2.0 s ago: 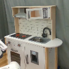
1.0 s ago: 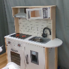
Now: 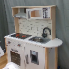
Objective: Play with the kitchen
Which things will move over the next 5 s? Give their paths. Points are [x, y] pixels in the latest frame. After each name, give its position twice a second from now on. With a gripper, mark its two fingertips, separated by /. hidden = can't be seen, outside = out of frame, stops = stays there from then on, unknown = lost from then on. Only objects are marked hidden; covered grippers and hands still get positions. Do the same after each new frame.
white toy oven door with window and gray handle: [15, 59] [15, 59] [15, 59] [15, 59] [15, 59] [15, 59] [15, 59] [15, 59] [15, 59] [14, 59] [12, 60]
gripper: [1, 42]/[4, 48] [2, 43]/[5, 49] [5, 44]/[7, 49] [7, 44]/[9, 50] [10, 46]/[12, 51] [13, 47]/[14, 52] [16, 48]/[16, 53] [16, 48]/[16, 54] [16, 51]/[16, 51] [14, 51]/[14, 51] [11, 52]/[11, 52]

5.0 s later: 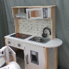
white toy oven door with window and gray handle: [12, 60] [9, 60] [8, 60] stops
gripper: [11, 52]/[11, 52] [7, 52]/[7, 52] [5, 49]/[7, 55] [2, 48]/[4, 54] outside outside outside outside outside outside/[1, 43] outside/[3, 40]

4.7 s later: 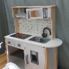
gripper: outside/[1, 42] outside/[3, 39] [1, 33]/[4, 38] [2, 34]/[5, 39] [3, 36]/[6, 41] [6, 36]/[7, 42] [9, 37]/[10, 42] [12, 40]/[11, 45] [12, 44]/[12, 49] [14, 47]/[13, 51] [15, 48]/[14, 52]

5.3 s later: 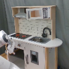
white toy oven door with window and gray handle: [7, 60] [7, 60] hidden hidden hidden hidden hidden [4, 59] [4, 59] stops
gripper: [16, 49]/[15, 53] [15, 51]/[15, 55] [14, 53]/[14, 56] [13, 55]/[13, 59] [10, 56]/[10, 60] [8, 56]/[7, 61] [6, 56]/[4, 61] [4, 57]/[4, 59] [2, 58]/[2, 58] outside [1, 55]/outside

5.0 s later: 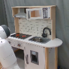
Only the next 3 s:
white toy oven door with window and gray handle: [3, 59] [4, 59] [6, 59] [7, 59] stops
gripper: [1, 55]/outside [5, 54]/[3, 59] [6, 53]/[4, 57] [7, 51]/[5, 56] [8, 50]/[6, 55] [9, 48]/[7, 54] [9, 47]/[8, 52]

